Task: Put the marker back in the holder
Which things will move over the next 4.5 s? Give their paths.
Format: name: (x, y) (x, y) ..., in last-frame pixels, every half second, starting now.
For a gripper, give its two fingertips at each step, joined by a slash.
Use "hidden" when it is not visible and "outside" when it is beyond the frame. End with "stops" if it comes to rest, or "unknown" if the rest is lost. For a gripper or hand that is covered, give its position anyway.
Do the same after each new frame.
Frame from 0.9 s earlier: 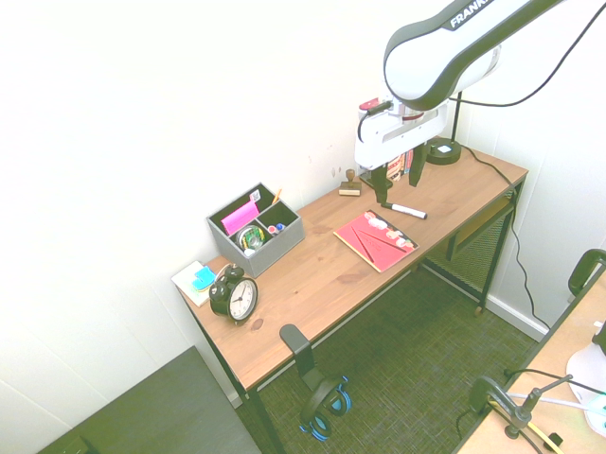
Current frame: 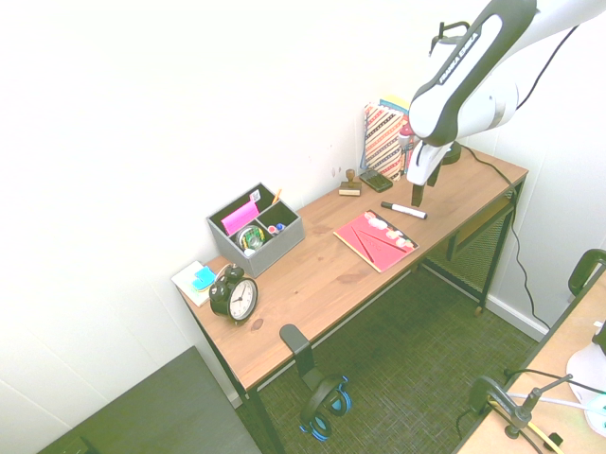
white marker with black cap: (404, 210) (404, 210) (404, 210) (404, 211) (395, 207) (368, 188) (317, 175) (285, 200) (277, 219) (278, 222)
gripper: (430, 183)/(416, 202) (426, 199)/(413, 217) (420, 204)/(410, 218) (414, 213)/(410, 219) (411, 214)/(410, 216) (394, 192)/(392, 193) (319, 174)/(315, 174) (283, 201)/(279, 200) (282, 221)/(279, 220) (281, 222)/(278, 221)

